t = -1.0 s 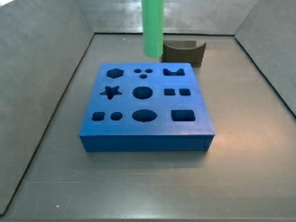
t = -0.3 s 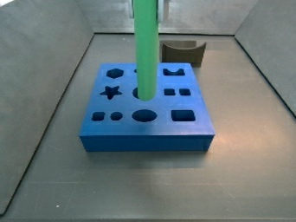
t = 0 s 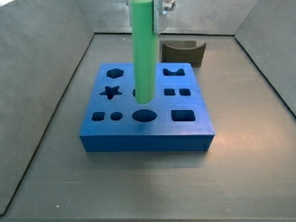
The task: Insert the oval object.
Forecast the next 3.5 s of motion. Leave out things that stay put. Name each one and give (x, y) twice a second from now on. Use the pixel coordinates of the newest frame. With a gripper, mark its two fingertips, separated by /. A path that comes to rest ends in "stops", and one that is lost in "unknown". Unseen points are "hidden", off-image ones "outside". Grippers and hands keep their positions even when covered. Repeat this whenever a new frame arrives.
green oval peg: (144, 53) (143, 52) (142, 51) (143, 63) (143, 70) (144, 75) (145, 84) (145, 91)
gripper: (159, 29)/(136, 22) (155, 32)/(140, 22) (150, 34)/(144, 22) (146, 49)/(149, 36) (145, 58)/(149, 44) (145, 63)/(149, 49) (148, 72)/(152, 58) (147, 86)/(150, 72)

